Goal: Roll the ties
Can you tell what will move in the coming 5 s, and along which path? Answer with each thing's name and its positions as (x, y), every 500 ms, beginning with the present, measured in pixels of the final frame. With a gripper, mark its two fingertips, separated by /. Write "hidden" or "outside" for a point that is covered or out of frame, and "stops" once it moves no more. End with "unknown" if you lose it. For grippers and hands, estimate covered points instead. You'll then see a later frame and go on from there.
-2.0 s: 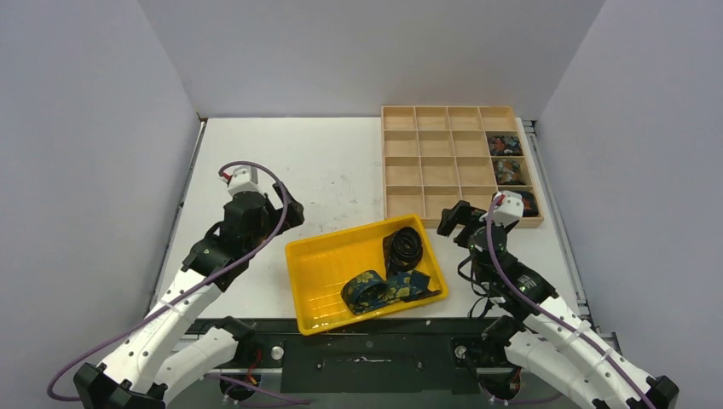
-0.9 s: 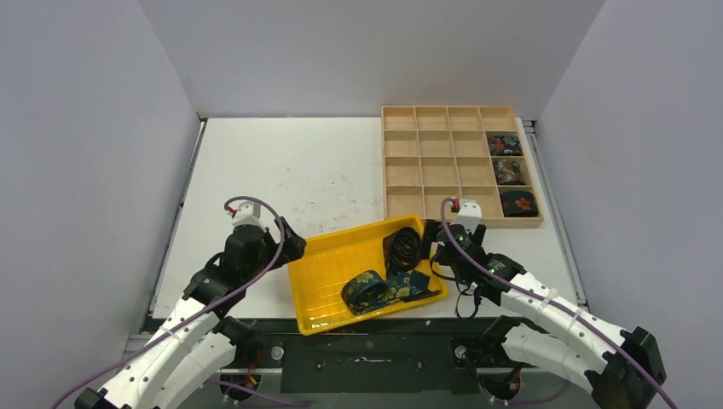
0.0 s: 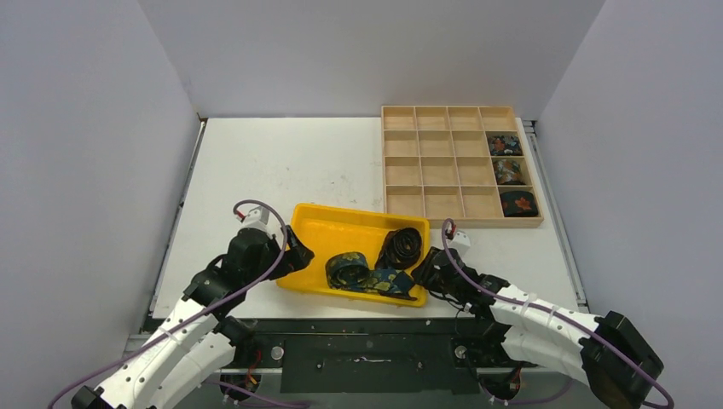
yellow plastic tray: (355, 254) (351, 254) (349, 254) (347, 254) (341, 257) (311, 248) (282, 214) (270, 184) (268, 177) stops
blue tie with yellow flowers: (364, 276) (362, 276) (361, 277) (358, 275) (344, 263) (312, 240) (296, 219) (289, 182) (333, 213) (363, 255) (352, 234)
dark brown coiled tie: (400, 251) (395, 250) (391, 250) (391, 250) (384, 254) (355, 248) (326, 214) (313, 182) (309, 174) stops
robot's left gripper: (288, 262)/(313, 254) (310, 254)/(340, 258) (330, 256)/(359, 268) (333, 260)/(343, 265) (324, 234)/(325, 234) (298, 225)/(299, 225) (282, 214)/(282, 214) (279, 178)/(280, 178) (316, 191)/(317, 191) (371, 245)/(371, 246) (354, 228)/(354, 228)
robot's right gripper: (412, 273)/(417, 274) (399, 269)/(412, 273) (394, 271)/(411, 273) (392, 270)/(410, 272) (395, 274)/(404, 275) (364, 269)/(368, 269) (335, 230)/(339, 231) (321, 186)/(325, 187) (355, 180)/(385, 184) (415, 223)/(444, 224) (387, 263)/(406, 255)

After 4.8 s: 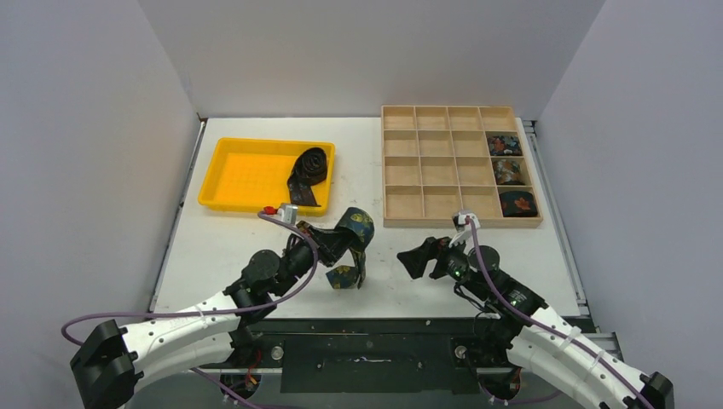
blue tie with yellow flowers: (352, 244) (351, 217) (347, 132) (353, 104) (364, 105) (371, 103) (383, 108) (387, 118) (387, 125) (443, 106) (455, 116)
robot's left gripper: (357, 230)/(357, 231) (351, 207)/(351, 207) (332, 108)/(332, 108) (353, 99)/(353, 99) (363, 99)/(363, 99) (365, 92)/(366, 92) (386, 104)/(387, 104) (383, 115)/(383, 115) (369, 123)/(369, 123) (329, 141)/(348, 143) (264, 172)/(283, 180)
robot's right gripper: (398, 254)/(422, 248) (384, 250)/(394, 236) (396, 191)/(383, 192) (397, 150)/(375, 163) (400, 135)/(376, 150) (417, 133)/(387, 144) (403, 134)/(376, 147) (414, 122)/(388, 134) (403, 117)/(398, 119) (446, 79)/(447, 80) (447, 83)/(447, 83)

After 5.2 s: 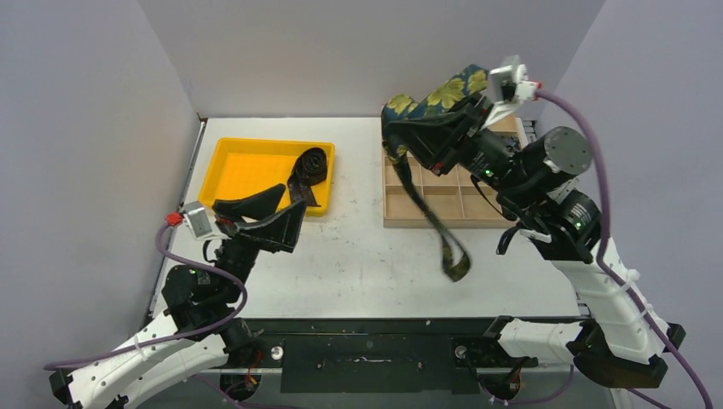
blue tie with yellow flowers: (432, 133) (396, 184) (372, 200) (340, 215) (376, 260) (394, 261) (411, 263) (418, 264) (423, 264) stops
robot's left gripper: (286, 183)/(306, 197) (333, 201)/(350, 235) (341, 210)/(353, 250) (229, 206)/(248, 233) (231, 206)/(257, 218) (301, 235)/(326, 240) (308, 257)/(337, 256) (304, 247)/(333, 241) (319, 237)/(343, 233) (320, 254)/(329, 253) (314, 253)/(327, 252)
robot's right gripper: (394, 120)/(395, 119) (392, 169)/(393, 168) (404, 173)/(405, 172) (273, 222)/(273, 221) (421, 199)/(421, 199) (460, 239)/(461, 239) (464, 230)/(489, 246) (451, 227)/(480, 241) (443, 237)/(471, 252) (461, 248)/(484, 270) (457, 245)/(458, 246)

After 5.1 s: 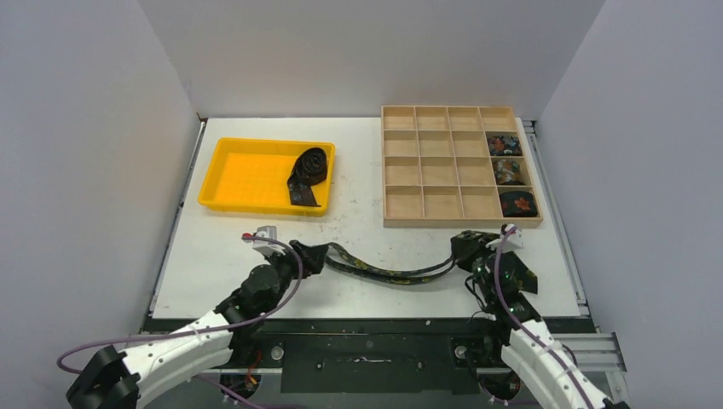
blue tie with yellow flowers: (425, 264) (421, 267) (418, 269) (416, 269) (406, 263) (390, 253) (391, 254) (398, 256) (404, 258) (408, 258) (412, 258)
robot's left gripper: (308, 248)/(326, 245) (303, 249)/(327, 238) (322, 254)/(344, 243) (331, 264)/(333, 263) (320, 245)/(320, 245) (300, 245)/(300, 245) (298, 252)/(298, 252) (297, 255)/(297, 255) stops
robot's right gripper: (453, 239)/(454, 240) (448, 241)/(448, 241) (446, 242)/(446, 242) (446, 242)/(446, 242) (445, 238)/(455, 241) (458, 238)/(476, 257) (463, 241)/(481, 265) (482, 244)/(488, 257) (482, 222)/(492, 231) (489, 223)/(506, 244) (477, 244)/(483, 251)

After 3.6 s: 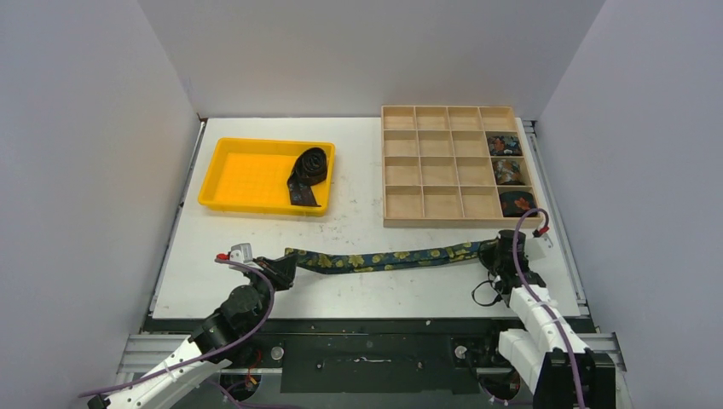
blue tie with yellow flowers: (401, 258) (405, 258) (409, 258) (413, 258) (416, 258) (420, 258) (423, 258) (421, 259) (419, 259) stops
robot's left gripper: (297, 255)/(297, 255) (298, 256)/(298, 256) (299, 256)/(299, 256) (299, 259)/(299, 259) (287, 265)/(292, 262) (270, 258)/(287, 248) (302, 269)/(328, 263) (315, 267)/(324, 265) (313, 269)/(313, 269) (301, 268)/(301, 268) (294, 266)/(295, 265)
robot's right gripper: (486, 248)/(487, 250) (482, 218)/(503, 238) (484, 226)/(495, 239) (482, 246)/(487, 253) (480, 227)/(492, 237) (415, 220)/(430, 222) (413, 245)/(429, 246) (428, 241)/(444, 244) (449, 241)/(468, 250) (468, 239)/(486, 251) (459, 234)/(474, 242)

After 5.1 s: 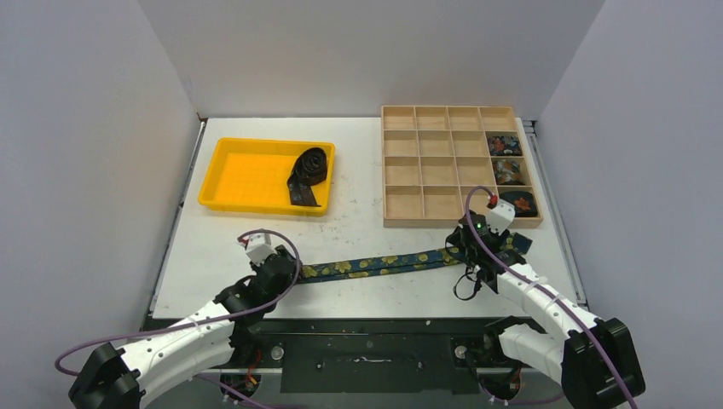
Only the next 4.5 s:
robot's left gripper: (290, 268)/(301, 263) (302, 264)/(324, 260) (324, 267)/(326, 267) (310, 269)/(325, 268) (315, 272)/(332, 273) (321, 273)/(325, 273) (315, 274)/(315, 274) (309, 274)/(318, 274) (309, 268)/(334, 269) (308, 261)/(335, 261)
robot's right gripper: (459, 233)/(476, 243) (457, 228)/(474, 238) (456, 234)/(473, 243) (461, 238)/(482, 250) (462, 237)/(483, 250) (462, 237)/(484, 250) (479, 247)/(491, 257) (490, 250)/(495, 256) (505, 252)/(508, 256) (508, 253)/(511, 257)

